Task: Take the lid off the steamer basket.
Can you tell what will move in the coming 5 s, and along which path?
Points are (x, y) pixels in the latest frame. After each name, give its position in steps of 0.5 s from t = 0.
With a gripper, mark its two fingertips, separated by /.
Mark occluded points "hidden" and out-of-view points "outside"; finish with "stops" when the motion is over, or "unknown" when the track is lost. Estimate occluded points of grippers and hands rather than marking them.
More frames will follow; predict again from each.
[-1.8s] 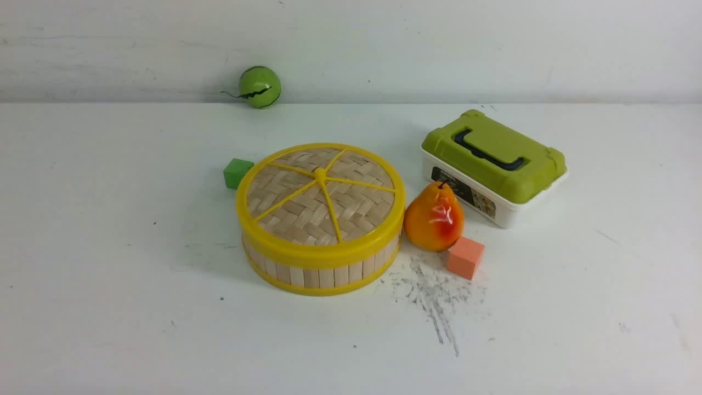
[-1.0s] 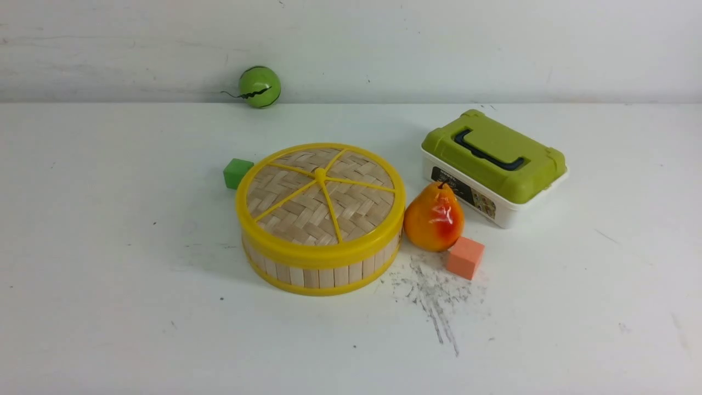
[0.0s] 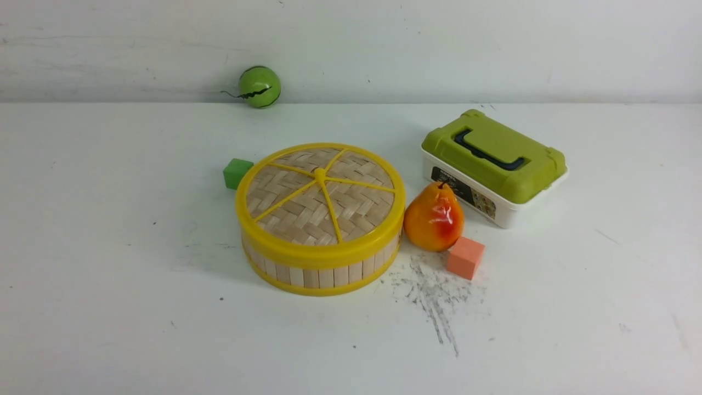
yellow-rimmed woven steamer lid: (320, 202) (320, 202) (320, 202) (320, 202) (320, 202) (320, 202) (321, 201) (324, 194) (197, 93) (125, 197) (123, 238)
robot's left gripper: outside outside (13, 177)/(18, 175) (175, 239)/(177, 238) (301, 178)/(301, 178) (302, 162)/(320, 164) (312, 166)/(337, 174) (322, 170)/(330, 173) (201, 8)/(214, 12) (96, 179)/(107, 178) (117, 220)/(146, 215)

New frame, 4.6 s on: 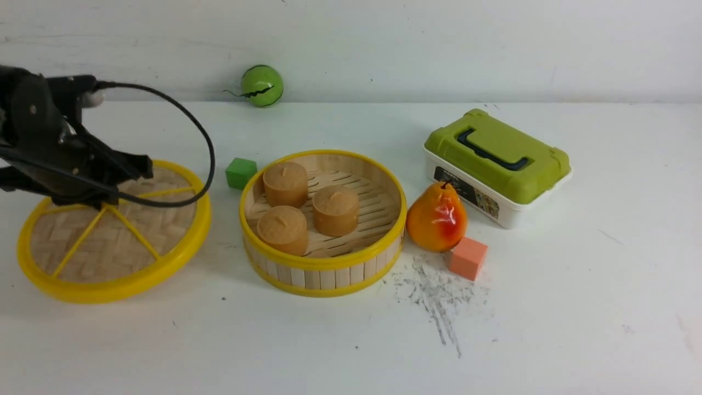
yellow-rimmed woven steamer lid: (115, 229) (125, 241) (135, 252) (142, 259) stops
robot's left gripper: (104, 198)/(115, 197) (106, 205)/(142, 199) outside outside (42, 381)/(42, 381) (9, 379)/(9, 379) outside stops

